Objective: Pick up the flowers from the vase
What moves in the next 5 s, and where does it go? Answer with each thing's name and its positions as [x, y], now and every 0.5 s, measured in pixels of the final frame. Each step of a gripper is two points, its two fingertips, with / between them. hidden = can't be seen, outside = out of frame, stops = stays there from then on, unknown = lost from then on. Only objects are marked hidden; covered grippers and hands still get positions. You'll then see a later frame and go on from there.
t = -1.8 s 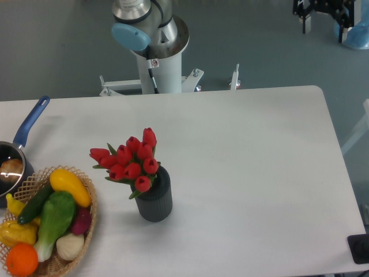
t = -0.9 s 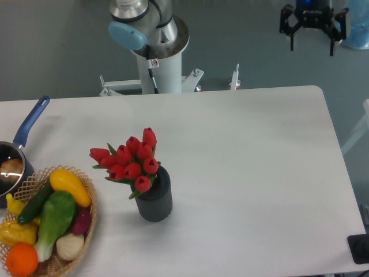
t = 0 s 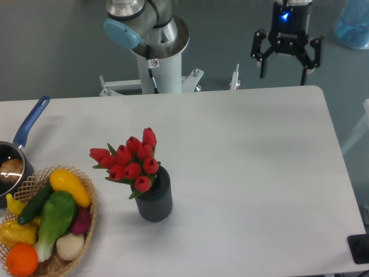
gripper: [301, 83]/[264, 77] [282, 106]/[247, 96] [258, 126]/[225, 111] [230, 135]/[202, 117] [205, 137]/[180, 117] [187, 147]/[162, 125] [178, 157]/[154, 132] [178, 164]/[154, 139] [173, 178]/[150, 153] [166, 176]/[143, 151] [158, 177]/[136, 151]

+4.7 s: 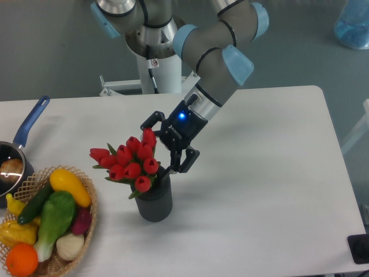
red tulip bouquet: [131, 165] [131, 165] [131, 165] [130, 164] [130, 164] [132, 165] [133, 163] [133, 159] [128, 149] [122, 140] [123, 124]
gripper: [161, 177]/[139, 151] [156, 178]/[135, 151] [154, 182]/[133, 155] [152, 182]/[132, 156] [146, 180]/[134, 165] [144, 178]/[138, 170] [147, 177]/[141, 170] [148, 174]/[141, 167] [142, 166]/[135, 159] [136, 158]/[128, 150] [131, 142]/[122, 134]

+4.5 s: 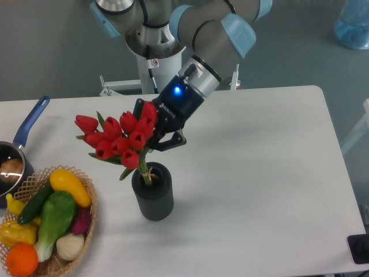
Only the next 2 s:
red tulip bouquet: [122, 140] [123, 124] [125, 108] [152, 99] [183, 97]
gripper: [136, 158]/[128, 150] [131, 142]/[122, 134] [130, 129]/[120, 121] [150, 115]/[139, 108] [217, 120]/[205, 114]

